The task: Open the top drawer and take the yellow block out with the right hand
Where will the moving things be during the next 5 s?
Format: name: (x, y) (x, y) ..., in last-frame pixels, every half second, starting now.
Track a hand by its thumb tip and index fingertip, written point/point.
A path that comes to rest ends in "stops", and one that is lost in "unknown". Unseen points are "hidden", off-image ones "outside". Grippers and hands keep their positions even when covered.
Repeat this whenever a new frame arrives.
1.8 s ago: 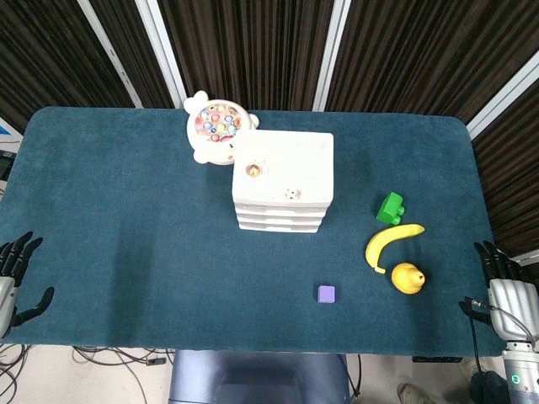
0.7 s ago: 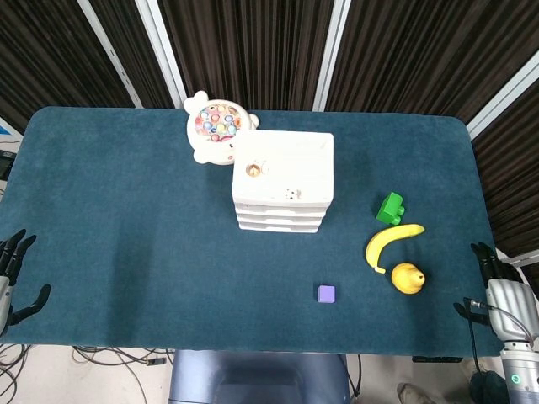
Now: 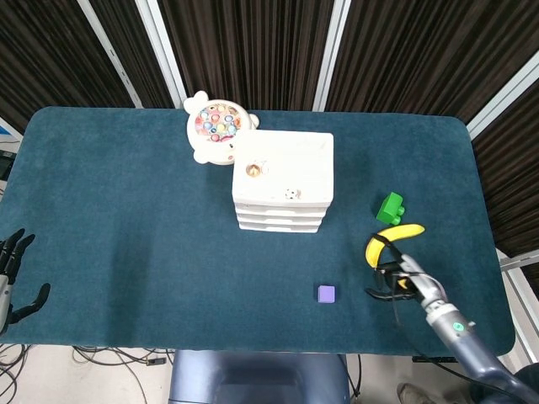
left robot hand: (47, 284)/(34, 236) (46, 284)/(32, 235) (45, 284)/(32, 235) (44, 284)/(31, 234) (44, 283)/(30, 234) (43, 282)/(29, 234) (42, 282)/(28, 233) (42, 282)/(27, 232) (41, 281)/(25, 232) stops
right robot hand: (366, 290)/(373, 236) (321, 274)/(326, 226) (297, 262)/(299, 217) (284, 257)/(286, 215) (280, 254)/(282, 213) (275, 251)/(277, 211) (271, 249)/(272, 211) (269, 248)/(268, 211) (267, 248)/(267, 211) stops

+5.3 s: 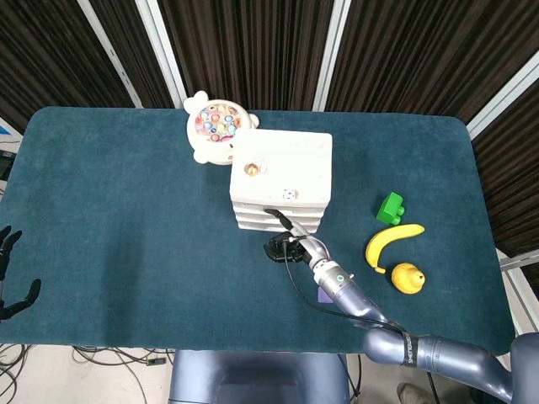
yellow block: hidden hidden hidden hidden hidden (271, 206) (270, 211) (270, 216) (270, 220) stops
clear plastic drawer: (280, 185) (280, 185) (277, 187) (277, 190) (277, 195) (276, 201) (275, 206) (275, 212) (274, 217) stops
right robot hand: (264, 246)/(264, 210) (264, 247)/(264, 210) (263, 247)/(261, 213) (263, 250)/(260, 216) (263, 255)/(259, 221) (263, 261)/(258, 226) (262, 268)/(257, 232) (263, 274)/(255, 239) (262, 281)/(253, 248) (263, 285)/(253, 252) (271, 284)/(261, 245)

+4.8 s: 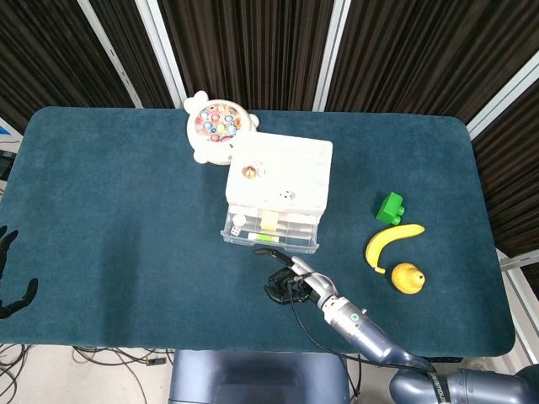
yellow block: (269, 221) (269, 221) (269, 221) (269, 221) (269, 221) (269, 221) (269, 222) (269, 228) stops
clear plastic drawer: (274, 217) (274, 217) (274, 217) (274, 217) (274, 218) (274, 217) (273, 219) (272, 225) (271, 230) stops
right robot hand: (265, 287)/(254, 252) (278, 280)/(269, 238) (288, 279)/(280, 239) (286, 280)/(278, 242) (280, 277)/(271, 241) (273, 276)/(264, 240) (271, 278)/(261, 242) (272, 281)/(260, 248) (272, 285)/(259, 253) (278, 280)/(269, 239) (290, 270)/(270, 219)

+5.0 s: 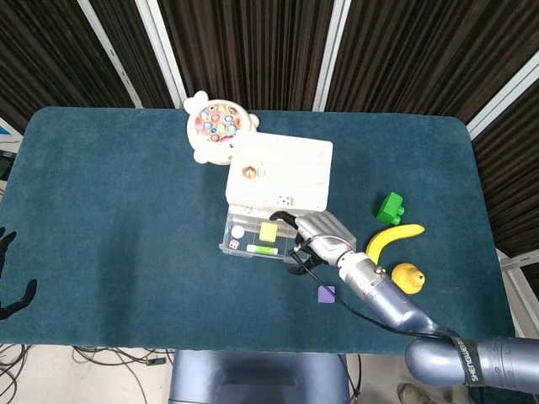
right robot hand: (290, 270)/(270, 219) (282, 262)/(257, 218) (273, 251)/(247, 212) (270, 250)/(245, 213) (271, 248)/(245, 221) (271, 247)/(248, 226) (271, 245)/(250, 228) (270, 242)/(251, 230) (270, 241)/(252, 230) stops

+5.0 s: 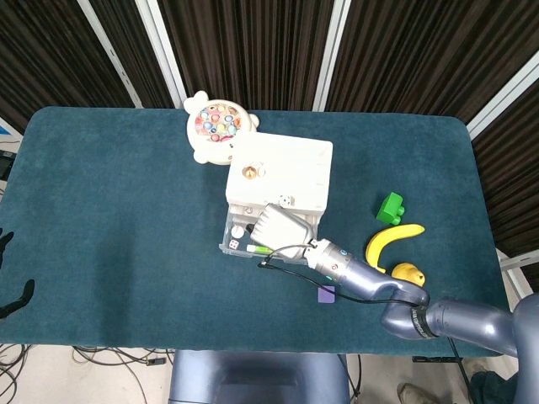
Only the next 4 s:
yellow block: hidden (280, 217) (344, 199) (377, 230) (369, 259) (360, 268) (358, 269) (355, 266) (355, 266)
right robot hand: (269, 238)/(251, 228) (284, 226)/(266, 208) (349, 209)/(335, 185) (382, 239)/(368, 216) (373, 266)/(359, 247) (365, 275)/(352, 258) (363, 276)/(349, 258) (370, 274)/(352, 243) (400, 259)/(388, 215)

